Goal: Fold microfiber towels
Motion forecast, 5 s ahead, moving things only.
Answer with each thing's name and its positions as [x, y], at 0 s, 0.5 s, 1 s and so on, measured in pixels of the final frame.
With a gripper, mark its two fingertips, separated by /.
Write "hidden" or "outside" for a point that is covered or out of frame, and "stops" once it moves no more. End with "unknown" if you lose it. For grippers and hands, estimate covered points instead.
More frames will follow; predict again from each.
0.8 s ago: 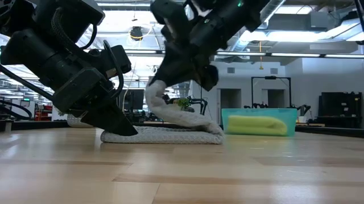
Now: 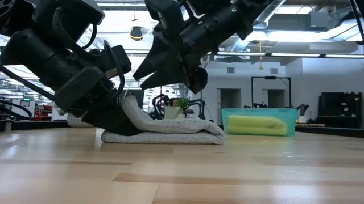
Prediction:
gray waffle-weave towel: [163, 128] [161, 129] [160, 129] [159, 129] [158, 130] [158, 132] [152, 131] [153, 131] [158, 131] [188, 130] [217, 124]
robot's left gripper: [134, 140]/[134, 141] [131, 138]/[131, 139] [130, 139]/[129, 139] [122, 117]/[121, 114] [118, 55]/[118, 49] [130, 115]/[129, 113] [110, 146]/[109, 146] [110, 147]/[110, 147] [106, 149]/[106, 149] [104, 79]/[104, 79] [101, 76]/[101, 76]
robot's right gripper: [137, 75]/[144, 85] [165, 83]/[174, 92] [184, 104]/[191, 107] [184, 117]/[191, 120] [178, 95]/[183, 98] [173, 91]/[174, 95] [160, 121]/[161, 123] [156, 130]/[157, 133] [156, 150]/[156, 151] [181, 129]/[181, 130] [222, 102]/[222, 103]

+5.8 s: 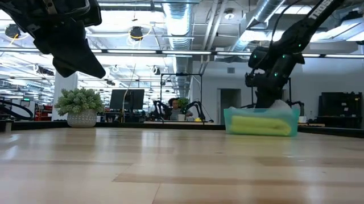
robot's left gripper: [103, 75]/[103, 75] [113, 71]/[113, 71] [127, 24]/[127, 23] [95, 20]/[94, 20] [89, 37]/[89, 37] [82, 47]/[82, 47] [82, 48]/[82, 47] [87, 36]/[87, 36] [87, 41]/[87, 40] stops
robot's right gripper: [255, 115]/[255, 116] [252, 113]/[257, 116] [263, 47]/[262, 56] outside/[308, 8] [296, 12]/[282, 29] [288, 52]/[279, 65] [288, 55]/[280, 68] stops

